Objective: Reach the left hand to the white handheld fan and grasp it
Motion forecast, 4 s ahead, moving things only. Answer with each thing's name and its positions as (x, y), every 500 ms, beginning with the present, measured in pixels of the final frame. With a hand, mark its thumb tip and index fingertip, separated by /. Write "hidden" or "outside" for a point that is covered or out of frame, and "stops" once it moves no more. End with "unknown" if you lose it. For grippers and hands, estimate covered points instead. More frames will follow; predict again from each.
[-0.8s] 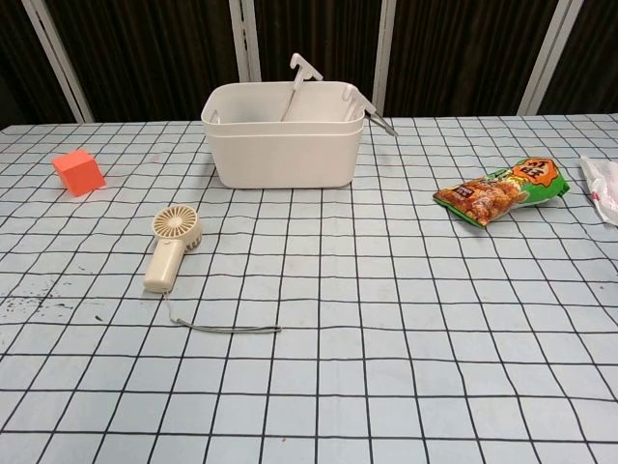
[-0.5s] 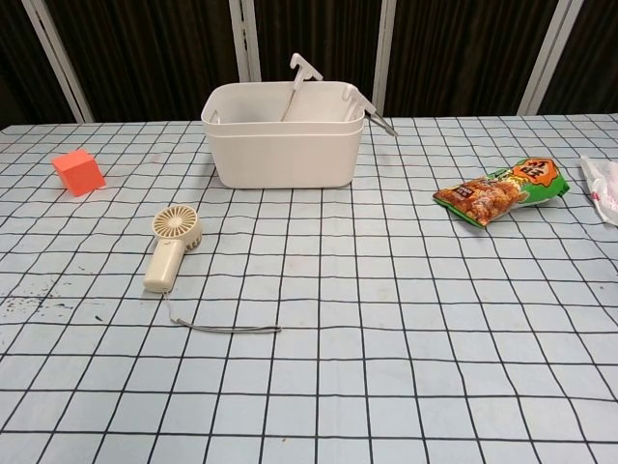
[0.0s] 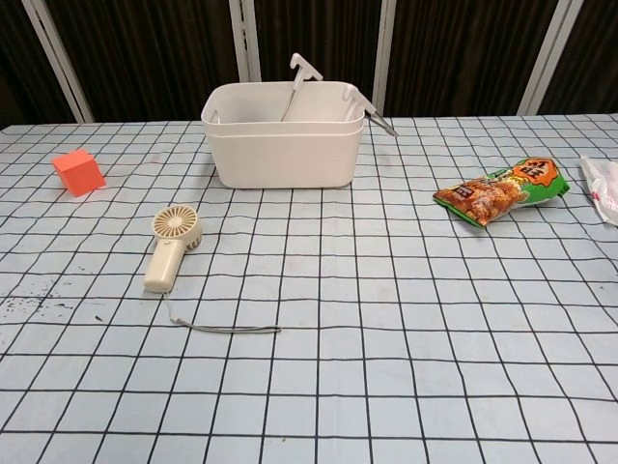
left robot hand: outside (49, 258)/(98, 194) (116, 282)/(157, 228) (125, 291)/(164, 237) (129, 296)/(168, 241) (130, 297)/(169, 242) (133, 297)/(171, 241) (134, 281)/(172, 225) (85, 263)/(127, 175)

